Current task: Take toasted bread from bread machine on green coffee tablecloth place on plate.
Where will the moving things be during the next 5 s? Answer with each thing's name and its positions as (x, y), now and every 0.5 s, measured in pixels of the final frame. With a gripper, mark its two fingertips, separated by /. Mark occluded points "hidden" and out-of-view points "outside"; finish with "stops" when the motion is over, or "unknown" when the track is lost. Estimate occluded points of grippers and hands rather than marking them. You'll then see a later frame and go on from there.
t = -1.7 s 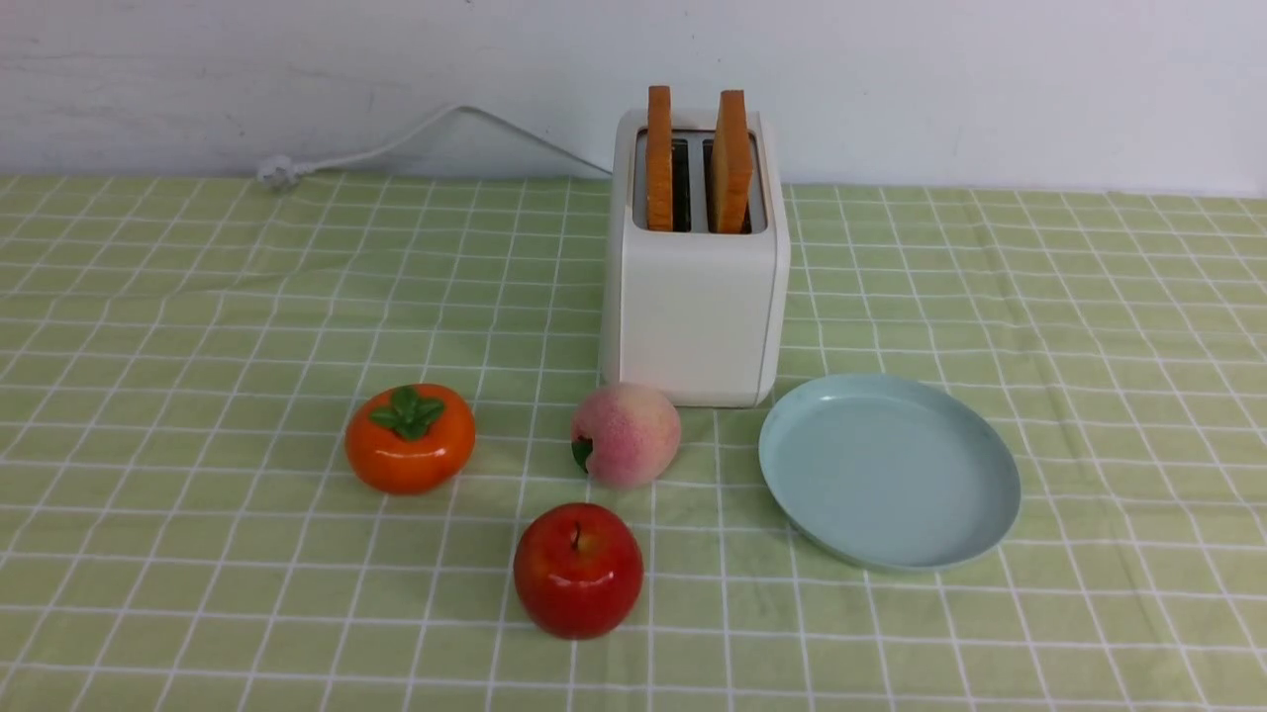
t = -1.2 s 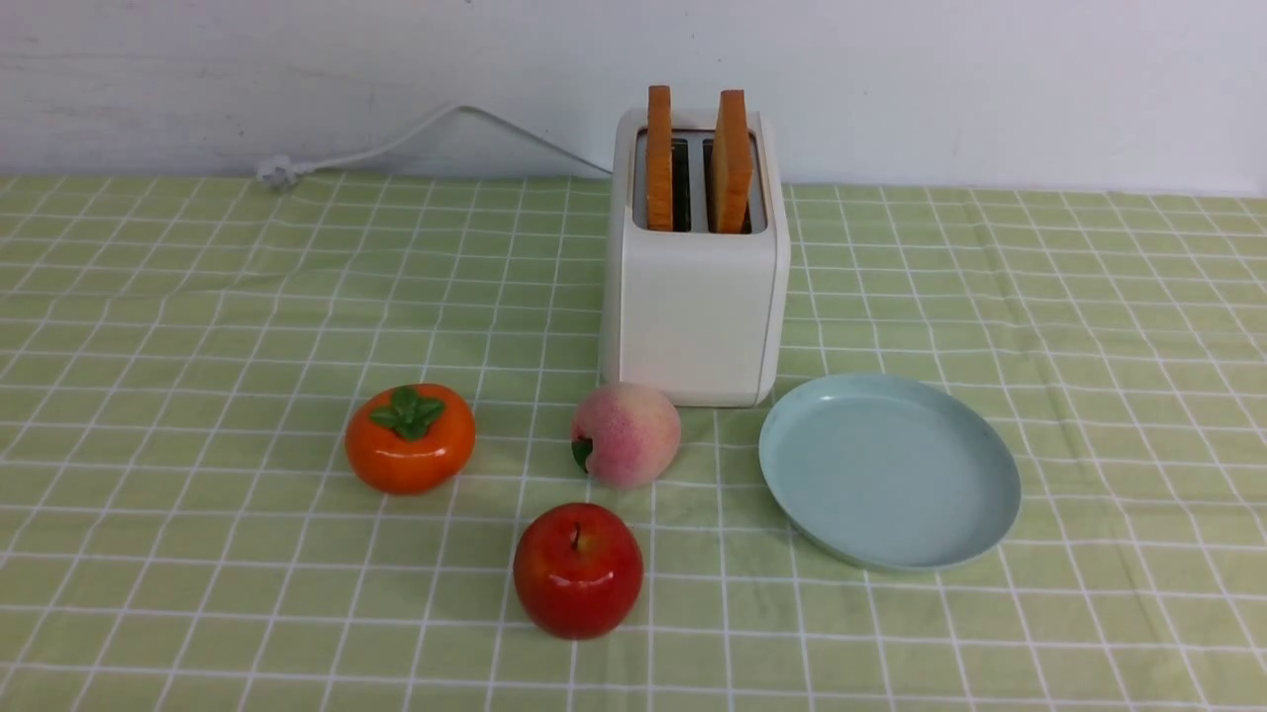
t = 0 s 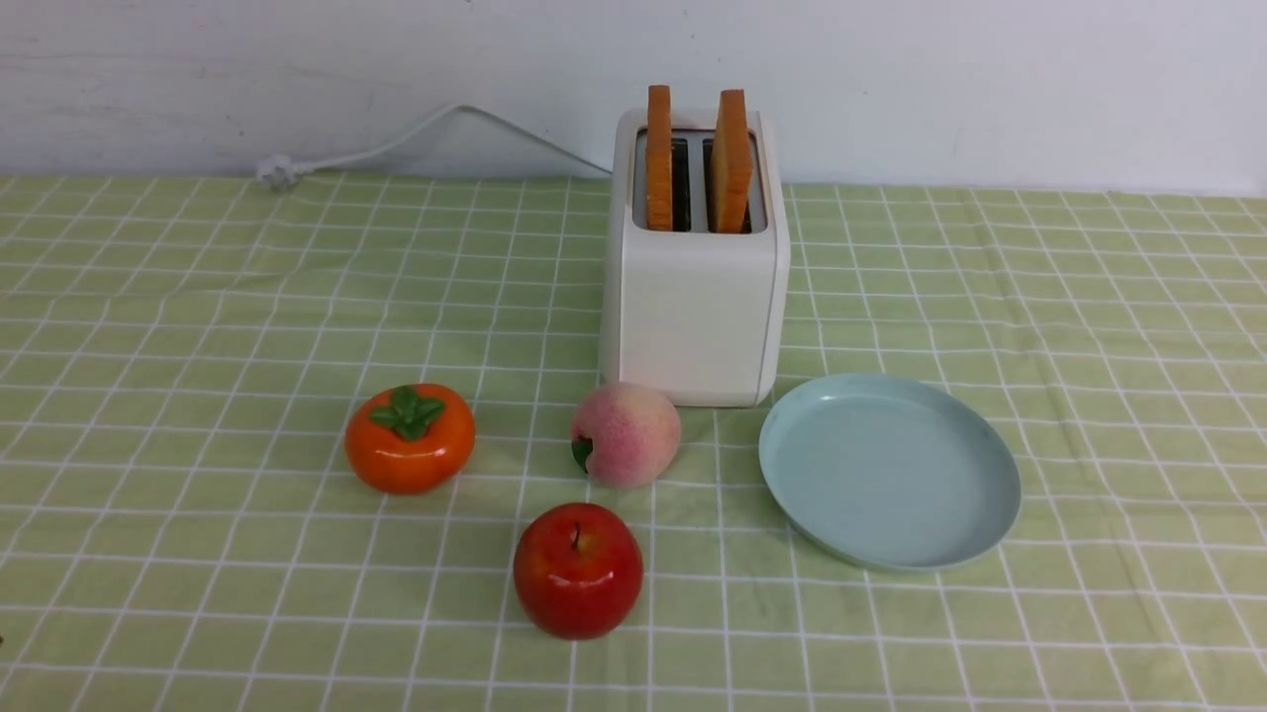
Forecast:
toasted bread slice: (659, 174) (659, 174) (659, 174) (659, 174) (665, 172) (668, 162) (710, 125) (891, 85) (944, 431) (923, 451) (872, 458)
robot's left gripper: outside outside (246, 341)/(246, 341) (567, 210)/(568, 210) (646, 150)/(716, 159) (670, 133)/(709, 138) (656, 15)/(673, 17) (908, 44)/(926, 42) (937, 344)/(954, 345) (911, 367)/(929, 366) (890, 285)/(963, 292)

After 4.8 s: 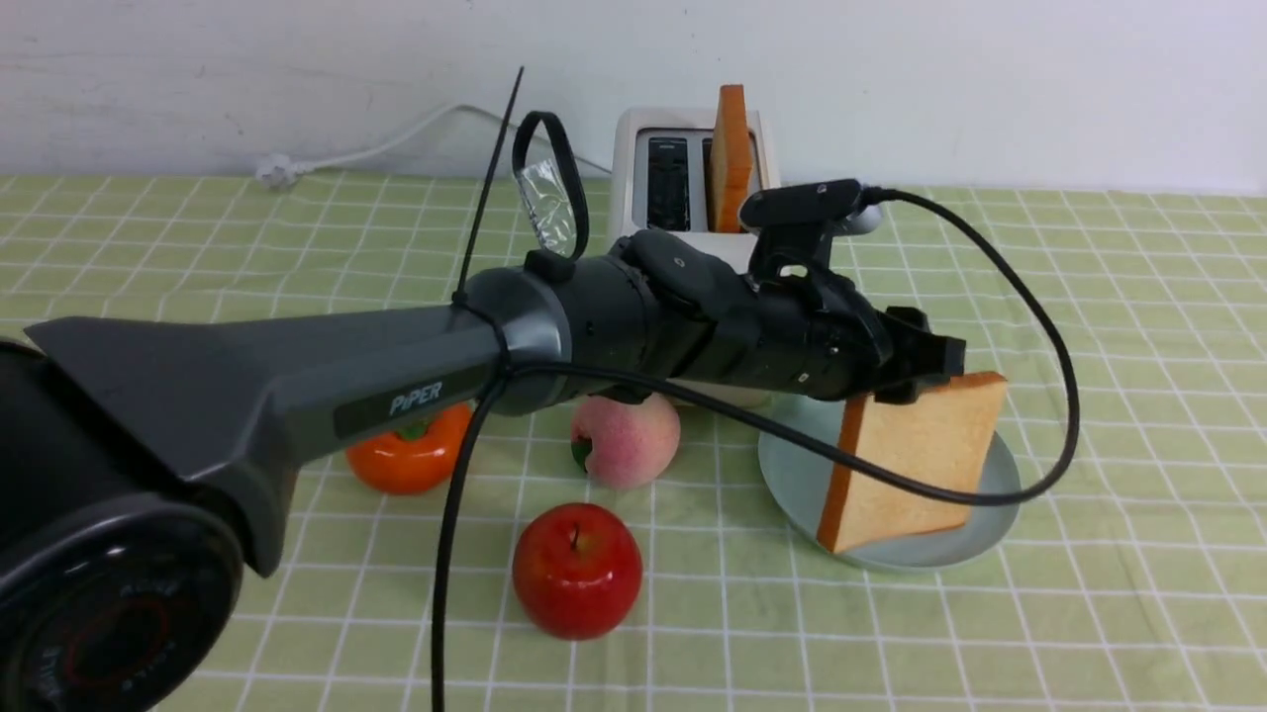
toasted bread slice: (911, 463) (853, 455) stops
toasted bread slice: (731, 174) (731, 174) hidden (731, 174) (731, 174) (731, 174) (731, 174) (731, 174) (729, 172) (732, 151) (758, 53)
robot's left gripper: (894, 359)/(950, 362) (911, 154)/(959, 164) (710, 205)/(710, 205) (238, 389)/(238, 389) (222, 467)/(222, 467) stops
robot's right gripper: outside outside outside (1054, 435)/(1056, 434) (810, 189)/(818, 186) (724, 153)/(788, 134) (714, 119)/(784, 103) (694, 155)/(761, 140) (711, 176)/(746, 168) (721, 160)/(738, 157) outside

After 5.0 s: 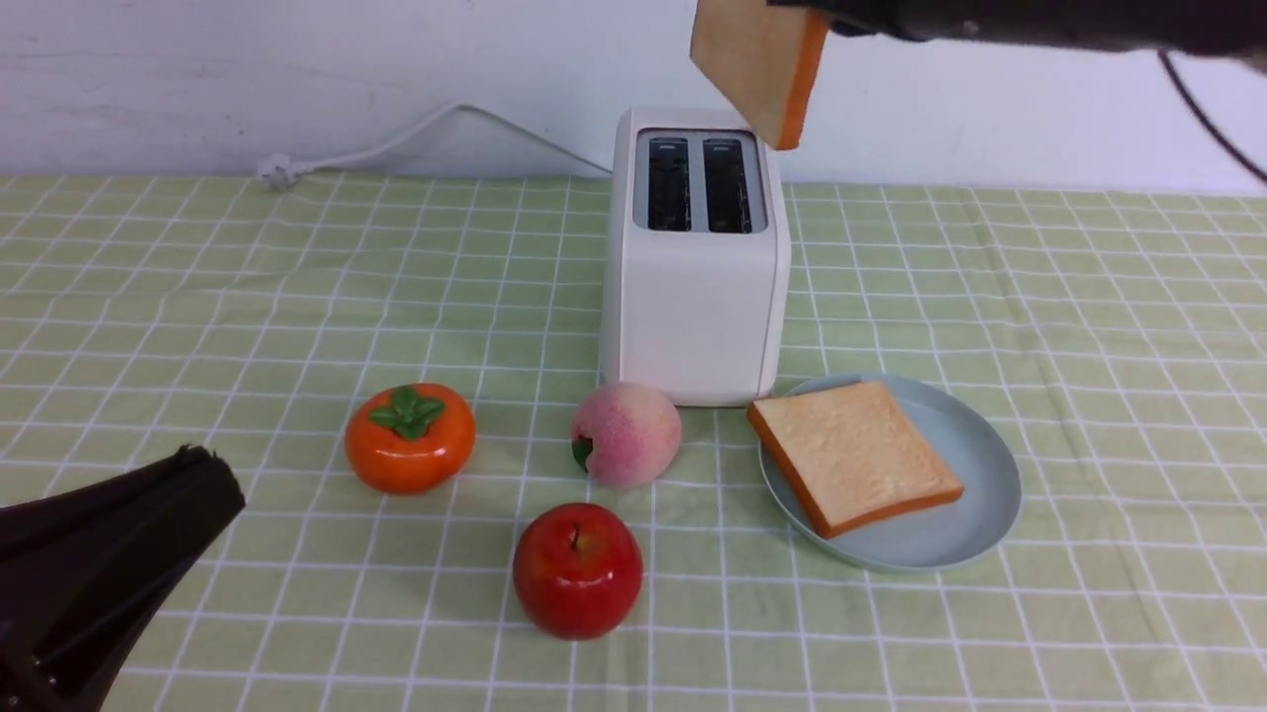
toasted bread slice: (758, 53) (936, 293) (922, 409) (880, 411) (894, 429) stops
robot's left gripper: (226, 473)/(227, 474) (224, 472)/(226, 473) (225, 473)/(228, 475) (225, 473)/(229, 476) (228, 476)/(233, 480) (198, 470)/(198, 470) (49, 479)/(49, 479) (60, 519)/(60, 519) stops
robot's right gripper: outside (1083, 324)/(1103, 322) (924, 357)/(935, 366) (920, 360)/(948, 377) (1065, 259)/(1113, 271) outside outside outside outside outside outside

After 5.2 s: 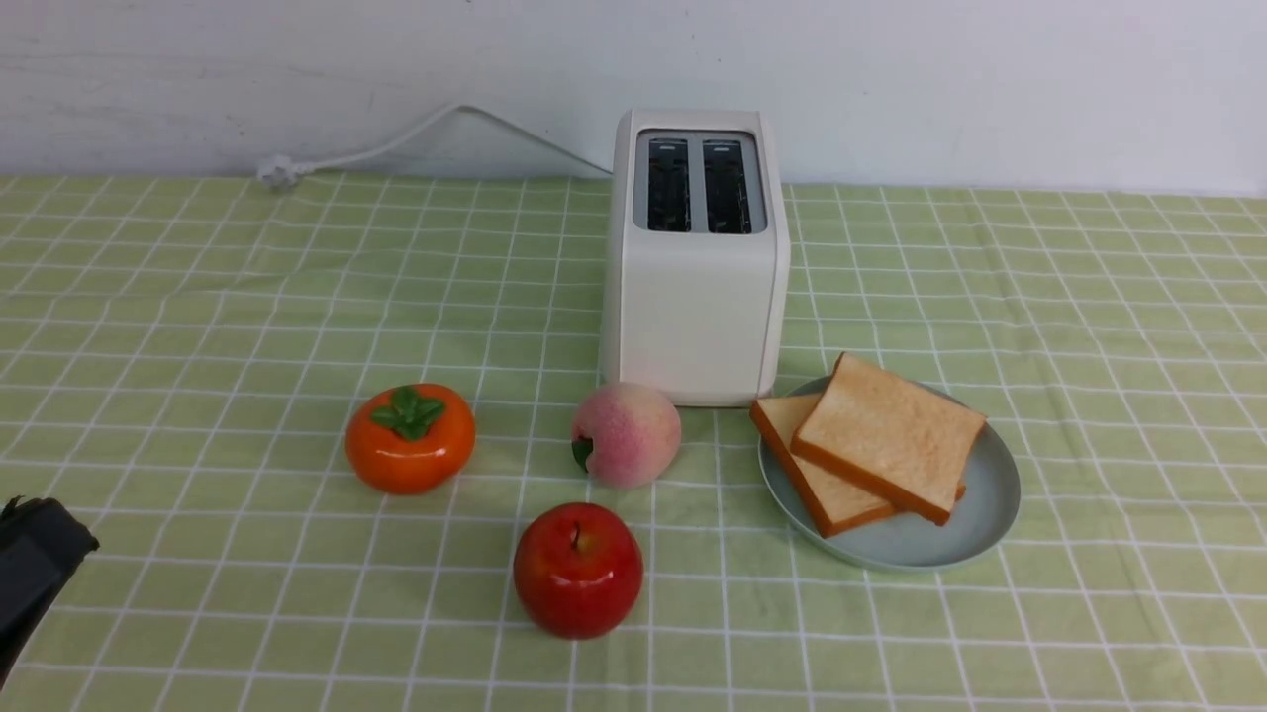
robot's left gripper: (59, 519)/(62, 519) (59, 519)/(63, 519) (55, 518)/(60, 518) (240, 674)/(240, 674) (222, 650)/(222, 650) (101, 599)/(101, 599) outside stops

